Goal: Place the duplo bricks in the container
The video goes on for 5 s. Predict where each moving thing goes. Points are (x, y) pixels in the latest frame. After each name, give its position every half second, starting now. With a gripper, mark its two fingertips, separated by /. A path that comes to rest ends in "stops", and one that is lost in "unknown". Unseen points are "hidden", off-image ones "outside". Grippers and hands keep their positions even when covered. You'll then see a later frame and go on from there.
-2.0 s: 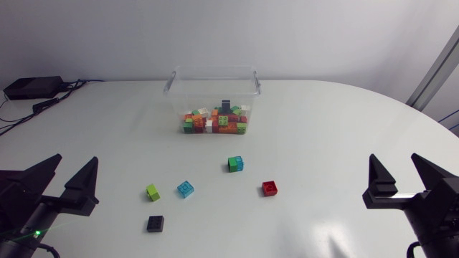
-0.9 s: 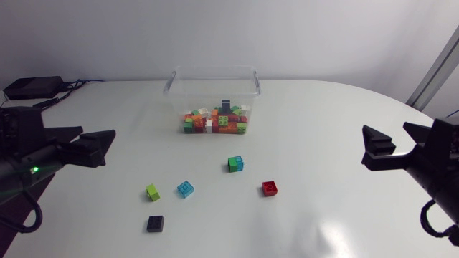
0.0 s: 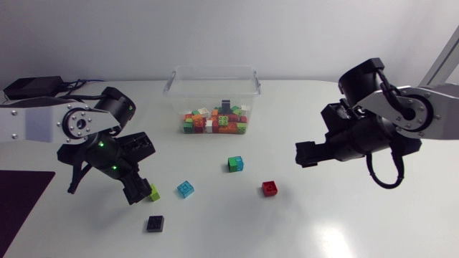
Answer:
lime green brick: (153, 192) (153, 192) (153, 192) (157, 158) (169, 111) (179, 94) (187, 103) (194, 112) stops
red brick: (269, 188) (269, 188) (269, 188) (269, 188) (271, 185) (266, 159) (255, 119) (245, 80) (238, 87) (232, 105) (229, 113)
robot's left gripper: (138, 174)/(150, 198) (146, 182)/(154, 205) (151, 186)/(155, 197) (152, 162)/(156, 172) (162, 102)/(170, 108) (177, 72)/(186, 75) (182, 58)/(194, 61) (155, 55)/(182, 65) (142, 108)/(163, 132) (150, 173)/(152, 211) (154, 202)/(147, 239)
robot's right gripper: (294, 165)/(324, 160) (272, 178)/(301, 171) (264, 186)/(292, 177) (262, 193)/(286, 184) (266, 191)/(278, 187) (264, 151)/(274, 148) (255, 114)/(265, 112) (239, 76)/(249, 74) (224, 72)/(234, 70) (214, 71)/(238, 65) (232, 96)/(264, 84)

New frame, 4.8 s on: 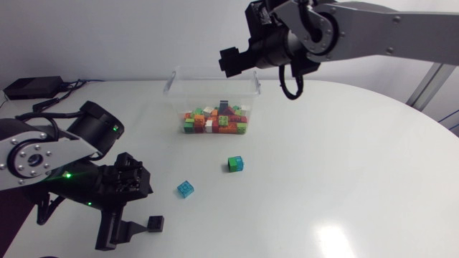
black brick: (156, 224) (156, 224) (156, 224) (154, 191) (157, 158) (173, 125) (189, 92) (207, 79) (216, 105) stops
green and blue stacked bricks: (235, 164) (235, 164) (235, 164) (235, 164) (237, 160) (246, 137) (254, 114) (260, 87) hidden hidden (217, 102)
robot's left gripper: (152, 196)/(146, 235) (157, 207)/(151, 238) (161, 223)/(158, 238) (153, 211)/(151, 225) (162, 151)/(165, 163) (165, 97)/(172, 106) (183, 64)/(191, 69) (188, 61)/(207, 68) (162, 90)/(188, 107) (168, 156)/(188, 179) (173, 179)/(189, 204)
robot's right gripper: (226, 68)/(257, 59) (236, 126)/(266, 112) (232, 166)/(259, 153) (225, 172)/(249, 162) (228, 169)/(247, 163) (235, 168)/(248, 164) (250, 125)/(265, 123) (251, 96)/(266, 95) (240, 63)/(255, 62) (220, 66)/(234, 65) (212, 71)/(238, 67)

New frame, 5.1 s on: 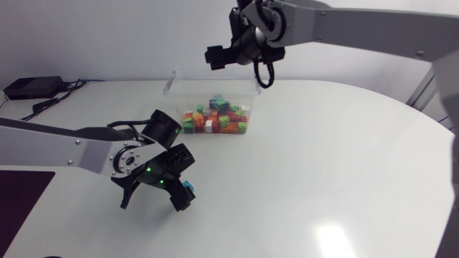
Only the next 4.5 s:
green and blue stacked bricks: (217, 102) (219, 112) stops
translucent blue brick: (185, 189) hidden hidden hidden hidden hidden (214, 108) stops
robot's left gripper: (176, 176)/(191, 200) (178, 181)/(189, 200) (181, 183)/(187, 192) (184, 108)/(192, 115) (191, 61)/(201, 65) (202, 59)/(211, 62) (187, 55)/(210, 63) (130, 25)/(165, 35) (68, 34)/(114, 45) (46, 67)/(94, 80)
robot's right gripper: (216, 66)/(244, 62) (254, 66)/(289, 61) (320, 76)/(361, 70) (342, 110)/(384, 105) (343, 130)/(384, 123) (353, 139)/(397, 132) (369, 142)/(418, 136) (380, 148)/(432, 145) (381, 149)/(430, 150) (356, 160)/(399, 156)

